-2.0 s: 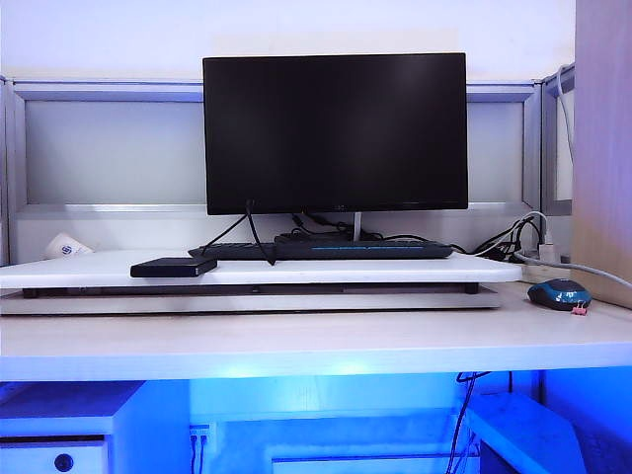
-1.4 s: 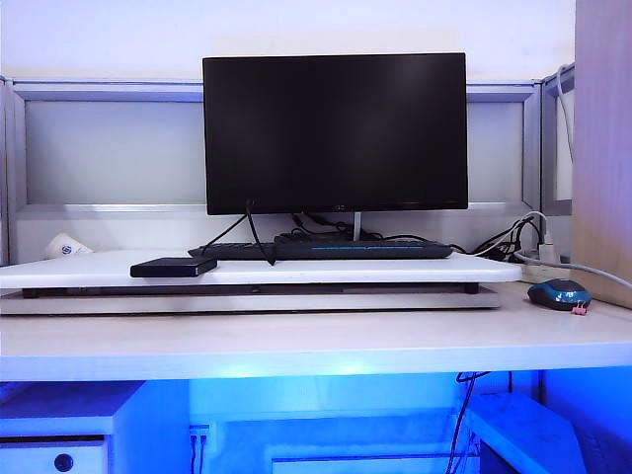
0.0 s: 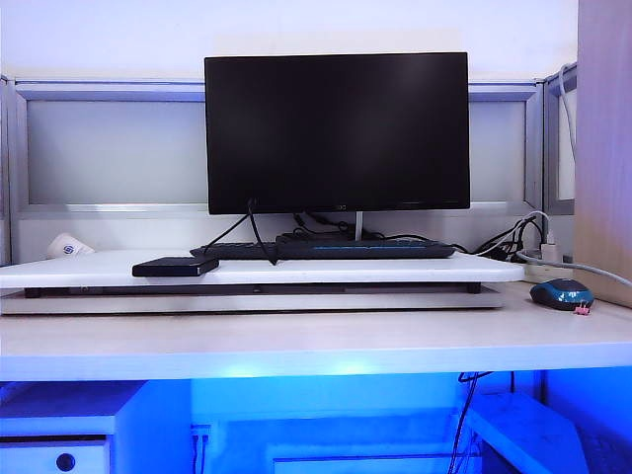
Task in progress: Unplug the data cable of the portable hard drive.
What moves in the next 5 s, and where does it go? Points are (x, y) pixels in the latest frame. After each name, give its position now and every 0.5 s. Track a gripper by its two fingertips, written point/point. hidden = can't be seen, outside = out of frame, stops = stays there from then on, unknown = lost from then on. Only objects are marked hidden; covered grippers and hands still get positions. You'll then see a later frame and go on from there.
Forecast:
black portable hard drive: (174, 267) (174, 267) (174, 267) (174, 267) (174, 267) (174, 267) (174, 267) (174, 267) (174, 267) (177, 266) (198, 252)
black USB data cable: (245, 227) (245, 227) (245, 227) (245, 227) (245, 227) (245, 227) (245, 227) (245, 227) (245, 227) (251, 228) (272, 234)
robot's left gripper: outside (39, 140)/(53, 45) (80, 236)/(103, 149) (122, 268)/(148, 193) (134, 288)/(161, 217) (145, 291)/(171, 224) (155, 286)/(179, 223) (160, 296)/(183, 234) (168, 289)/(188, 236) (175, 283)/(181, 265) (200, 257)/(202, 249)
robot's right gripper: outside outside (497, 60)/(543, 96) (422, 77)/(466, 107) (408, 99)/(451, 126) (366, 106)/(406, 132) (356, 112)/(397, 136) (355, 124)/(396, 146) (347, 110)/(386, 132) (342, 108)/(382, 131) (316, 98)/(355, 124)

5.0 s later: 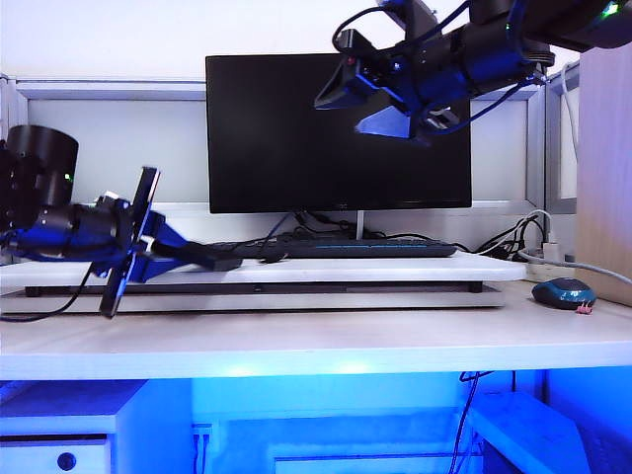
black portable hard drive: (196, 254) (222, 224) (235, 154) (259, 134) (267, 127) (268, 127) (273, 124) (265, 133) (238, 163) (159, 209) (160, 236)
black USB data cable: (271, 235) (294, 223) (334, 184) (346, 183) (346, 177) (349, 175) (353, 174) (431, 159) (482, 159) (452, 215) (461, 229)
robot's left gripper: (199, 258)/(201, 250) (219, 230)/(220, 223) (228, 161)/(228, 153) (252, 147)/(251, 138) (262, 133)/(261, 124) (261, 133)/(259, 124) (265, 132)/(264, 123) (262, 140)/(261, 131) (236, 167)/(236, 159) (157, 212)/(159, 206) (155, 235)/(170, 206)
robot's right gripper: (316, 98)/(355, 125) (302, 98)/(337, 127) (298, 101)/(331, 131) (292, 93)/(325, 125) (301, 100)/(312, 112) (310, 102)/(312, 105) (333, 103)/(335, 105) (418, 90)/(420, 92) (448, 94)/(451, 95) (422, 171)/(424, 172) (412, 181)/(437, 193)

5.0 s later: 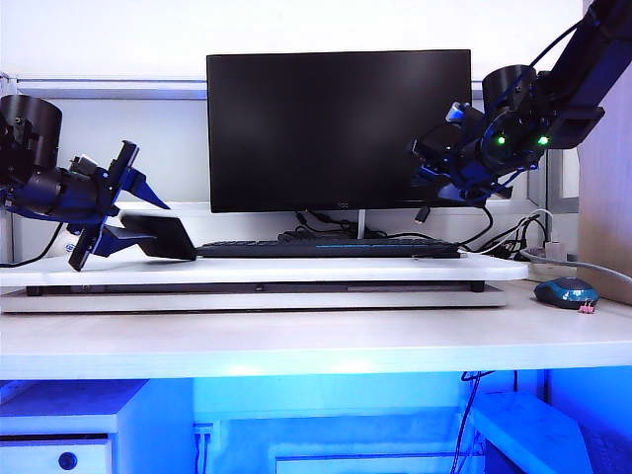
black portable hard drive: (159, 235) (170, 250) (178, 260) stops
black USB data cable: (461, 229) (457, 234) (452, 225) (458, 250) stops
robot's left gripper: (155, 235)/(170, 206) (168, 248)/(185, 191) (188, 237)/(189, 178) (182, 207)/(195, 154) (179, 211)/(198, 165) (136, 171)/(176, 156) (84, 112)/(131, 105) outside outside outside outside
robot's right gripper: (412, 180)/(437, 193) (403, 169)/(438, 204) (397, 146)/(430, 183) (414, 192)/(462, 212) (437, 207)/(491, 217) (453, 163)/(507, 162) (443, 83)/(499, 88) outside outside outside outside

